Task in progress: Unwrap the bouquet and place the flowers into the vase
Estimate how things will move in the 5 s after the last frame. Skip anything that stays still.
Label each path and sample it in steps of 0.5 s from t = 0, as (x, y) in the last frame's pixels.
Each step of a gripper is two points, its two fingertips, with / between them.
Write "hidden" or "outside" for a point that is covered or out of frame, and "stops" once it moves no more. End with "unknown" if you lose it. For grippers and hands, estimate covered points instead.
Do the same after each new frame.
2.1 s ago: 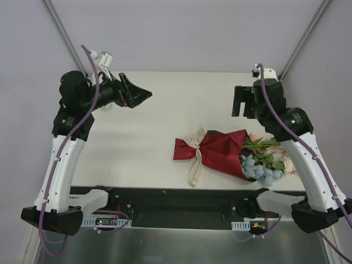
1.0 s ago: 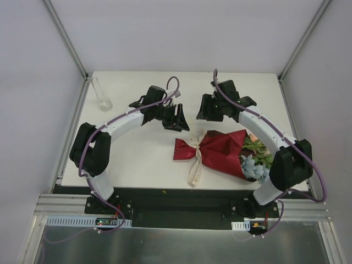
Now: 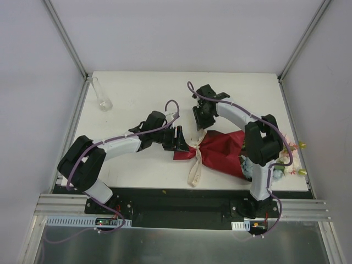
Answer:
cream ribbon: (195, 153) (196, 152) (196, 145) (196, 143) (196, 144) (197, 147) (197, 146) (197, 146) (197, 146) (196, 144) (194, 145)
robot's left gripper: (183, 150)/(190, 149) (183, 147)/(189, 147) (185, 149)/(189, 148) (183, 141)/(190, 140) (177, 135)/(185, 135) (172, 138)/(181, 138) (164, 145)/(173, 145) (163, 147)/(173, 148) (164, 148)/(174, 148) (181, 134)/(185, 134) (182, 134)/(185, 133)
robot's right gripper: (199, 129)/(202, 128) (200, 124)/(200, 124) (202, 119)/(202, 119) (204, 128)/(204, 128) (203, 145)/(203, 145) (196, 118)/(209, 115) (190, 127)/(199, 122) (188, 132)/(192, 129) (191, 131)/(191, 131) stops

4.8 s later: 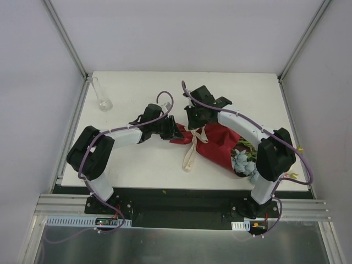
cream ribbon: (194, 144) (194, 147) (194, 145) (196, 125) (197, 133) (198, 142) (199, 148) (200, 149) (201, 150) (203, 150) (205, 149)
robot's left gripper: (182, 137)/(184, 136) (184, 132)/(186, 132) (184, 141)/(185, 140) (183, 142)/(185, 141) (183, 142)/(185, 141) (181, 142)/(186, 140) (178, 139)/(185, 137) (181, 142)/(186, 139) (180, 143)/(185, 139) (185, 143)/(186, 142) (184, 129)/(184, 129)
robot's right gripper: (190, 128)/(190, 128) (190, 130)/(190, 130) (188, 126)/(188, 126) (191, 95)/(191, 95) (211, 79)/(211, 79) (204, 123)/(204, 123) (224, 135)/(224, 135) (226, 141)/(226, 141) (228, 146)/(228, 146) (227, 147)/(227, 147) (235, 147)/(235, 147)

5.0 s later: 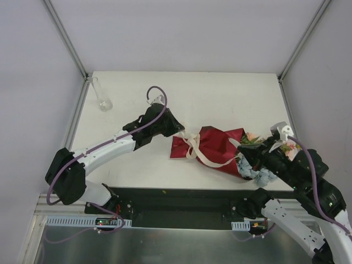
cream ribbon: (205, 149) (207, 150) (207, 149) (196, 143) (186, 138) (189, 149) (190, 155) stops
robot's left gripper: (184, 127)/(184, 127) (176, 102)/(176, 102) (172, 83)/(172, 83) (171, 66)/(171, 66) (169, 73)/(177, 72) (161, 93)/(175, 93) (154, 133)/(166, 133) (156, 136)/(168, 135) (170, 137)/(180, 136) (181, 140)/(185, 140) (184, 142)/(187, 142)
robot's right gripper: (239, 146)/(239, 146) (263, 146)/(263, 146) (260, 153)/(260, 153) (210, 168)/(210, 168) (192, 160)/(192, 160) (189, 150)/(199, 146) (193, 149)/(200, 147) (187, 156)/(191, 154) (189, 153)/(195, 151) (198, 143)/(199, 143) (195, 143)/(195, 143)

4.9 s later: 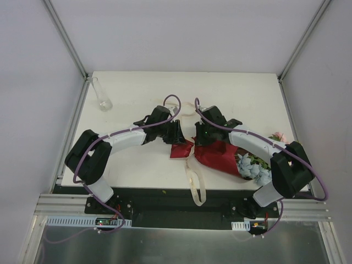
robot's right gripper: (196, 144)/(196, 144) (193, 143)/(193, 143) (194, 143)/(194, 142) (193, 143)/(195, 143) (191, 144)/(191, 144) (186, 136)/(186, 136) (193, 142)/(193, 142) (194, 143)/(195, 142) (193, 144)/(194, 143) (195, 142)/(195, 142) (200, 140)/(201, 139)

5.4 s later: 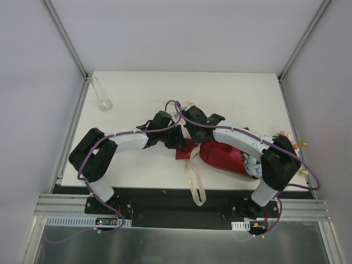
robot's right gripper: (197, 139)/(198, 139) (198, 139)/(198, 139) (199, 142)/(199, 141) (198, 143)/(199, 142) (198, 144)/(199, 143) (196, 145)/(196, 145) (193, 142)/(193, 142) (192, 131)/(193, 132) (199, 145)/(201, 144) (196, 146)/(199, 144) (196, 145)/(196, 145)

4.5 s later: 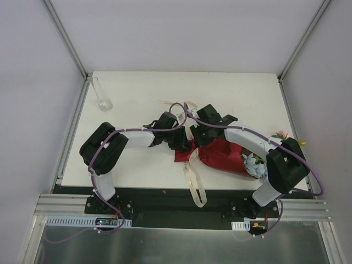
robot's right gripper: (197, 146)/(199, 144) (196, 145)/(196, 145) (200, 142)/(200, 142) (199, 137)/(202, 136) (198, 145)/(201, 143) (198, 144)/(199, 143) (198, 144)/(199, 144) (199, 145)/(199, 145) (201, 144)/(201, 144) (199, 141)/(199, 141) (199, 133)/(199, 133)

